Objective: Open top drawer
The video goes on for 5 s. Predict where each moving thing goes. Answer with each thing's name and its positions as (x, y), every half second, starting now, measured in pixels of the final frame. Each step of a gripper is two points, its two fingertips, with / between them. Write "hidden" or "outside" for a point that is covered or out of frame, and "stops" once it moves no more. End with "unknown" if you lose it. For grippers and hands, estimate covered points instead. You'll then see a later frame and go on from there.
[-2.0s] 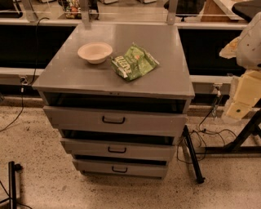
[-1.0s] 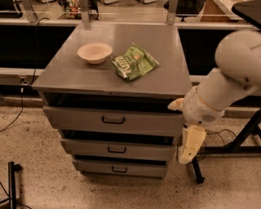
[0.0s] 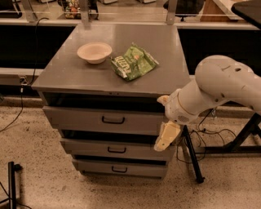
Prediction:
robot gripper: (158, 100)/(157, 149) (159, 101)/(156, 151) (160, 102)/(157, 153) (159, 102)/(155, 155) (151, 103)/(148, 155) (143, 104)/(141, 154) (146, 106)/(144, 156) (149, 108)/(147, 158) (144, 108)/(143, 155) (141, 107)/(141, 152) (139, 107)/(139, 149)

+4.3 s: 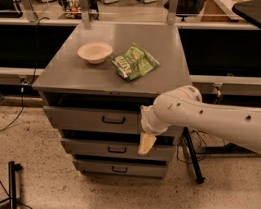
robot gripper: (141, 107)/(141, 153) (140, 107)/(139, 150) (138, 107)/(138, 147) (134, 109)/(134, 148) (124, 113)/(126, 154) (124, 111)/(128, 156) (125, 109)/(129, 158) (135, 108)/(139, 156) (144, 108)/(147, 154) (148, 109)/(150, 152) (148, 109)/(149, 150)

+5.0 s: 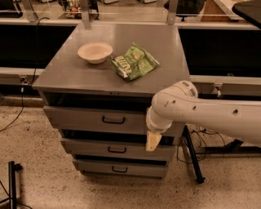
gray top drawer: (115, 116) (115, 117) (115, 117) (114, 119) (114, 122) (113, 123) (113, 123) (113, 123) (113, 124) (113, 126) (111, 138)
robot gripper: (148, 109)/(149, 150) (147, 110)/(148, 150) (146, 112)/(147, 151) (143, 115)/(145, 153) (141, 121)/(143, 156) (135, 118)/(140, 162) (136, 115)/(141, 164) (136, 117)/(141, 160) (138, 122)/(141, 158) (137, 131)/(140, 155) (136, 150)/(140, 163)

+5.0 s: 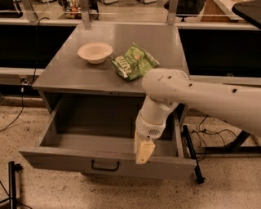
robot gripper: (136, 150)/(140, 163) (130, 139)/(142, 168) (130, 132)/(142, 164) (134, 130)/(142, 153) (141, 138)/(144, 142) (139, 141)/(142, 145) (136, 144)/(139, 147) (132, 148)/(135, 151) (128, 153)/(131, 156) (126, 155)/(130, 158) (125, 156)/(129, 159)

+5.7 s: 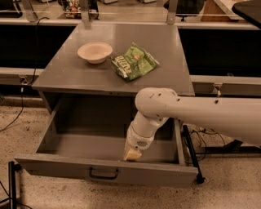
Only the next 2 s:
robot gripper: (124, 158)/(128, 160) (123, 161)/(127, 163) (122, 162)/(126, 164) (122, 154)/(126, 157) (124, 137)/(128, 140)

